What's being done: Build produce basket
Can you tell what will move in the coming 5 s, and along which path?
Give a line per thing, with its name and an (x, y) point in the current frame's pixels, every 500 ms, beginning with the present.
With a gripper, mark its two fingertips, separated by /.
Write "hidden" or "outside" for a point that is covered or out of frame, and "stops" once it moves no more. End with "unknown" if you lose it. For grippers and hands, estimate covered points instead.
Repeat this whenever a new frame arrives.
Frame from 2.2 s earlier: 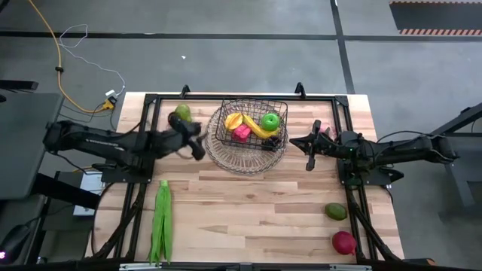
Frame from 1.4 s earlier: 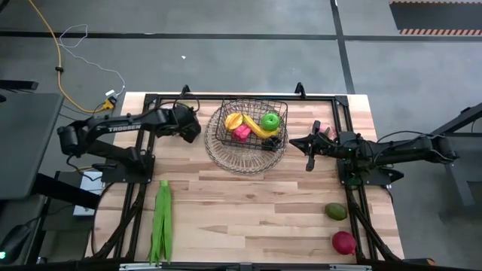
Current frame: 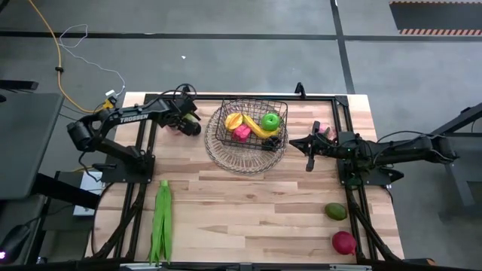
pink peach: (172, 129) (172, 129) (172, 130) hidden hidden (222, 114) (230, 136) (233, 142) (246, 128) (254, 118) (255, 115)
robot's left gripper: (172, 119)/(181, 125) (172, 121)/(179, 126) (172, 121)/(178, 125) (173, 116)/(179, 119) (189, 95)/(194, 99) (219, 107)/(221, 113) (222, 134)/(222, 142) (220, 139)/(220, 148) (225, 117)/(229, 126) (249, 108)/(252, 115) (227, 128)/(228, 137)

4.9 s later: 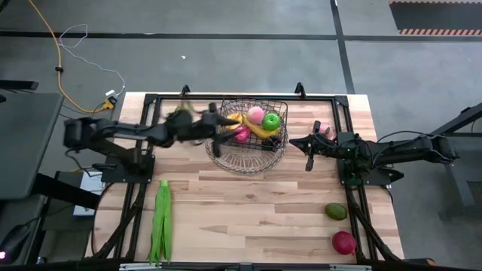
robot's left gripper: (240, 122)/(241, 130) (204, 139)/(204, 147) stops
robot's right gripper: (289, 141)/(289, 141) (289, 139)/(289, 139) (290, 138)/(290, 138) (290, 136)/(290, 136) (302, 131)/(309, 122) (327, 143)/(339, 139) (325, 144)/(336, 140) (327, 152)/(337, 146) (328, 149)/(337, 142) stops

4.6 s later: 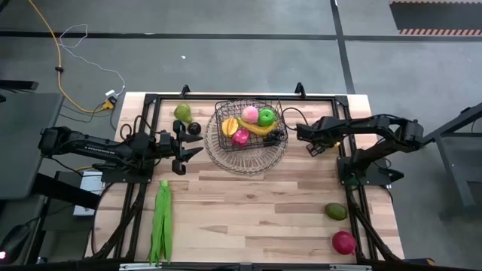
yellow lemon: (332, 142) (332, 143) (333, 143) (325, 138) (312, 129) (300, 121) (284, 128) (280, 133) (280, 130) (271, 129) (261, 129)
robot's right gripper: (326, 146)/(335, 140) (329, 147)/(336, 143) (329, 146)/(335, 143) (331, 144)/(334, 142) (333, 137)/(336, 135) (312, 120)/(315, 118) (286, 135)/(287, 132) (285, 138)/(286, 135) (285, 137)/(286, 134) (271, 125)/(273, 123) (260, 129)/(262, 127)

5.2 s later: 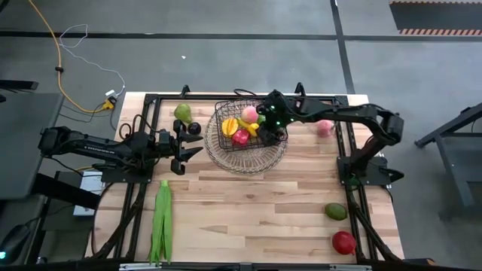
yellow lemon: (256, 130) (256, 136) (256, 139) stops
robot's left gripper: (203, 138)/(203, 147) (203, 138)/(203, 147) (203, 138)/(203, 147) (203, 138)/(203, 147) (203, 139)/(204, 148) (204, 139)/(204, 148) (204, 139)/(204, 148) (205, 137)/(206, 145) (191, 122)/(199, 130) (189, 120)/(199, 125) (190, 121)/(199, 126)
robot's right gripper: (258, 131)/(259, 129) (257, 139)/(259, 138) (258, 138)/(260, 137) (259, 135)/(264, 131) (280, 133)/(284, 127) (278, 138)/(279, 130) stops

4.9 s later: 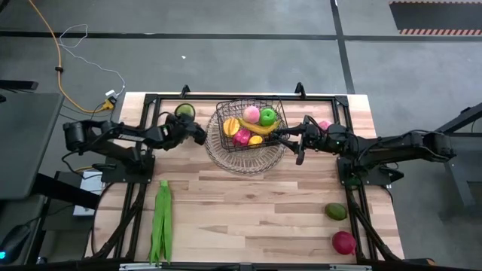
dark plum: (194, 129) (194, 129) (194, 129) (198, 138) (201, 148) (197, 149) (198, 146) (224, 130) (236, 126) (241, 125) (242, 125)
robot's left gripper: (190, 120)/(200, 126) (189, 121)/(199, 127) (190, 122)/(198, 126) (204, 118)/(210, 125) (205, 139)/(206, 151) (201, 141)/(201, 154) (202, 139)/(202, 152) (225, 121)/(231, 130) (241, 118)/(246, 126) (241, 117)/(248, 128) (237, 113)/(243, 126)

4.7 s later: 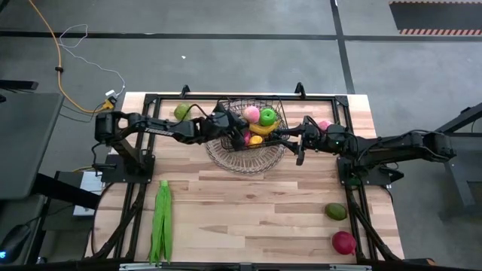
robot's left gripper: (241, 116)/(248, 127) (227, 123)/(231, 137) (200, 129)/(204, 144) stops
robot's right gripper: (278, 140)/(280, 132) (278, 140)/(280, 132) (278, 140)/(280, 132) (278, 140)/(280, 132) (278, 163)/(278, 155) (326, 196)/(332, 189) (335, 214)/(341, 207) (338, 213)/(345, 207) (337, 212)/(343, 206) (338, 210)/(342, 207) (324, 202)/(326, 200)

